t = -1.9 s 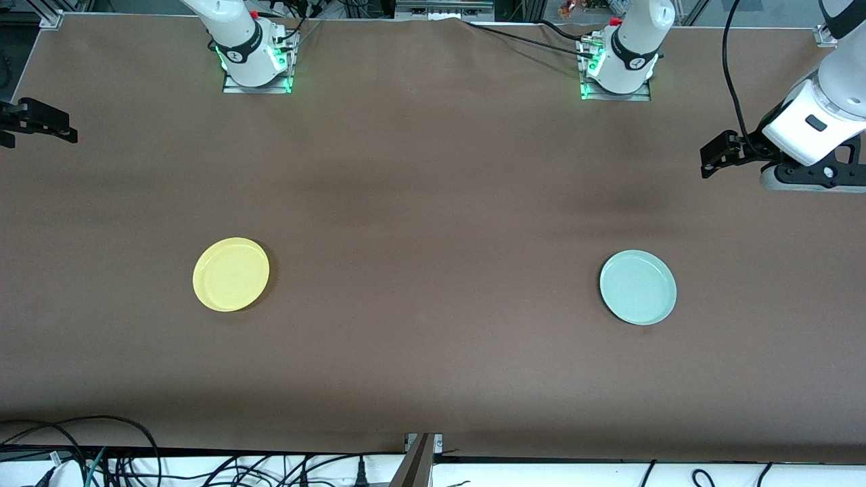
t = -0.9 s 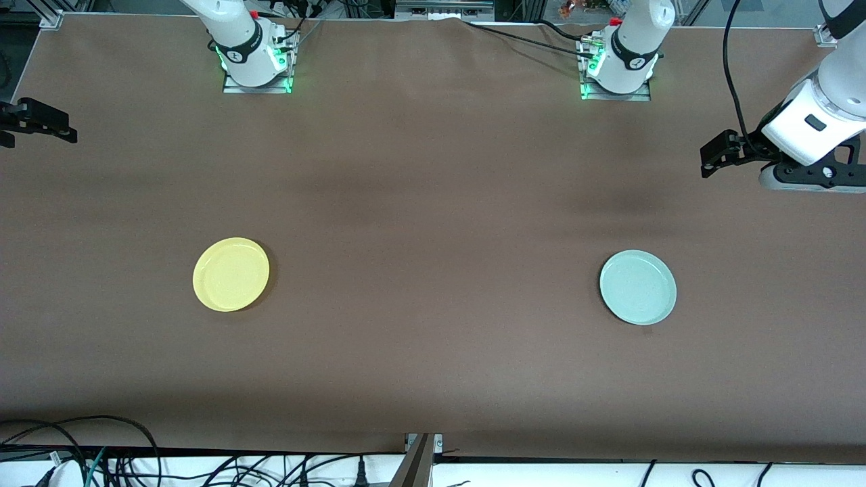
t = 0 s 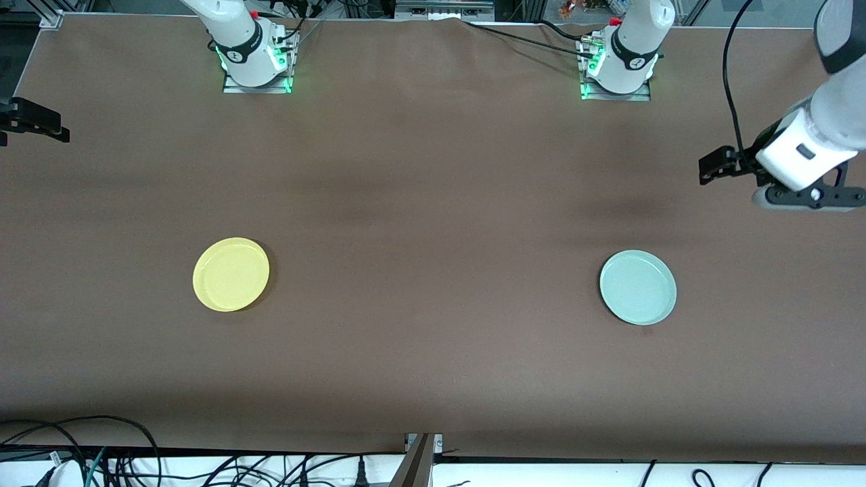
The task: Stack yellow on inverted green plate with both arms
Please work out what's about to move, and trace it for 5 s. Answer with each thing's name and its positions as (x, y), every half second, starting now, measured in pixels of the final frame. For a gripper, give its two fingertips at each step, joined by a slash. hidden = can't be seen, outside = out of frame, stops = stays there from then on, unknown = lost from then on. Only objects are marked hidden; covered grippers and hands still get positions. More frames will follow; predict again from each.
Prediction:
pale green plate: (637, 287) (637, 287) (637, 287) (637, 287) (637, 287) (639, 276) (636, 274) (615, 262) (583, 245) (552, 228) (537, 223)
robot's left gripper: (703, 178)/(756, 180) (685, 248)/(728, 252) (662, 260)/(695, 279) (655, 278)/(686, 300) (653, 285)/(683, 305) (665, 294)/(671, 298) (671, 299)/(672, 300) (667, 293)/(668, 293) (622, 266)/(623, 266) (572, 231)/(573, 231) (547, 218)/(547, 218)
robot's right gripper: (7, 140)/(65, 137) (7, 140)/(65, 137) (11, 152)/(68, 149) (54, 201)/(105, 197) (121, 236)/(161, 232) (163, 264)/(197, 263) (181, 273)/(211, 276) (186, 275)/(213, 277) (201, 277)/(205, 277) stops

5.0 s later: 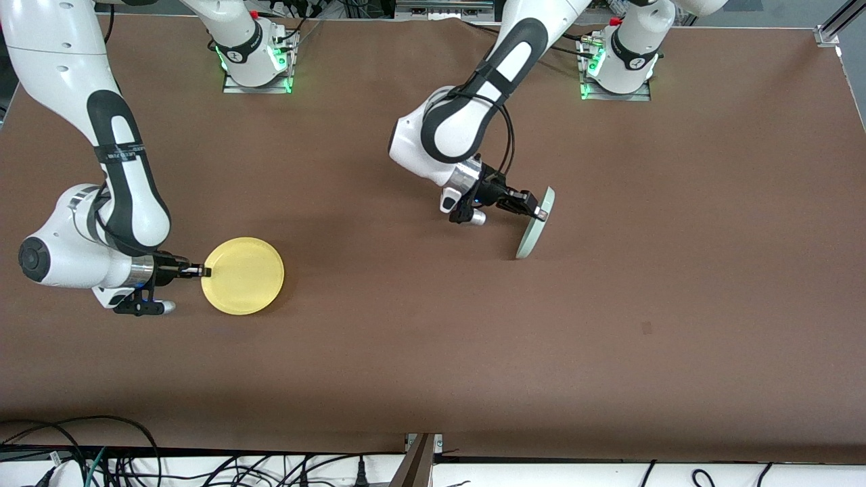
yellow plate: (242, 276) (242, 271) (249, 269) (257, 270) (261, 270) (258, 268) (257, 266) (259, 265) (322, 256) (393, 224) (429, 198)
pale green plate: (536, 223) (527, 217) (520, 214) (502, 211) (470, 212) (445, 218) (440, 226) stops
robot's left gripper: (546, 217)/(546, 217) (532, 204)/(532, 204) (521, 199)/(521, 199) (494, 197)/(502, 197) (449, 199)/(482, 198) (417, 212)/(453, 212) (396, 226)/(432, 227) (463, 237)/(504, 238) (592, 244)/(641, 251) (655, 189)/(710, 199) (685, 184)/(740, 191)
robot's right gripper: (207, 273)/(208, 273) (205, 270)/(206, 270) (212, 269)/(214, 269) (218, 271)/(219, 271) (220, 274)/(221, 274) (219, 275)/(220, 275) (216, 275)/(217, 275) (215, 273)/(216, 272) (283, 256)/(285, 256) (361, 216)/(362, 216) (392, 190)/(393, 190)

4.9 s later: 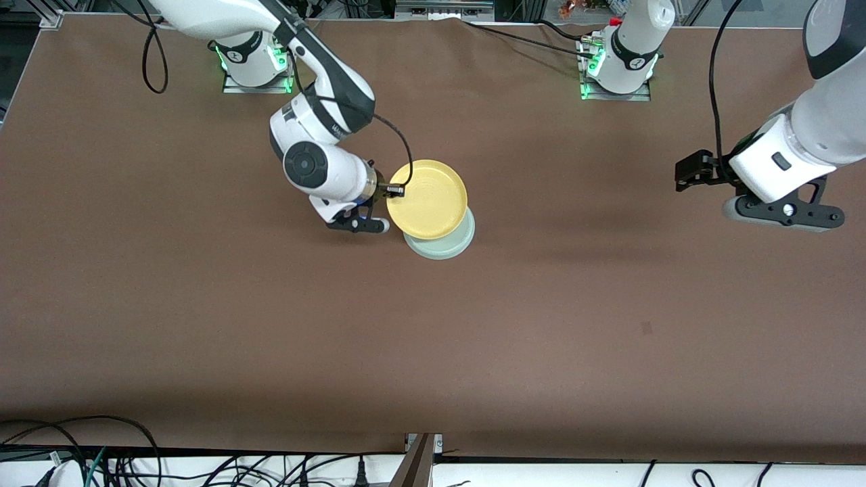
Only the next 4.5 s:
yellow plate: (428, 199) (433, 195) (439, 209) (442, 208) (441, 212) stops
robot's left gripper: (679, 185)/(734, 193) (699, 182)/(755, 187) (708, 174)/(765, 179) (714, 177)/(772, 181) (729, 182)/(786, 184) (726, 207)/(783, 210) (724, 212)/(779, 216) stops
robot's right gripper: (389, 194)/(390, 195) (397, 190)/(398, 190) (405, 203)/(406, 203) (409, 203)/(410, 203) (407, 209)/(408, 210) (399, 214)/(410, 215) (330, 230)/(368, 233) (226, 232)/(270, 233) (108, 196)/(159, 201) (30, 143)/(90, 153)

